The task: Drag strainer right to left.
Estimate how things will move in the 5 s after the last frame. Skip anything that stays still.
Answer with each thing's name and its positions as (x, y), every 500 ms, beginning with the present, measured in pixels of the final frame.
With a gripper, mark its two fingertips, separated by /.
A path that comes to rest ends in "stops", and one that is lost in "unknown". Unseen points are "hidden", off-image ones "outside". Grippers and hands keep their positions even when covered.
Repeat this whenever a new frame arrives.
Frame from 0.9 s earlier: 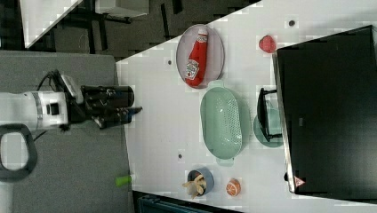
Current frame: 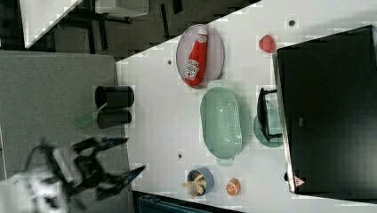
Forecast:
green strainer: (221, 123) (221, 123) (221, 123) (220, 123) (220, 123) (214, 125) (199, 131) (188, 133) (180, 131) (172, 129) (162, 131)
robot gripper: (145, 167)/(128, 139) (190, 151)/(179, 126) (223, 139)/(217, 116) (221, 137)/(216, 114) (219, 135)/(216, 112) (212, 135)/(210, 113) (197, 140)/(194, 119) (185, 141)/(182, 121) (179, 139)/(176, 119) (173, 137)/(171, 117) (162, 137)/(161, 119)

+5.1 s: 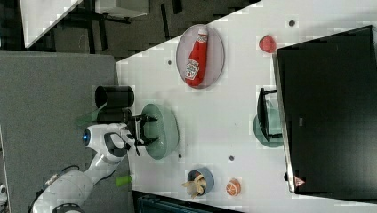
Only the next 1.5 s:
robot gripper: (159, 138)/(158, 120) (155, 142)/(152, 123) (140, 142)/(136, 121) (126, 136)/(116, 110)

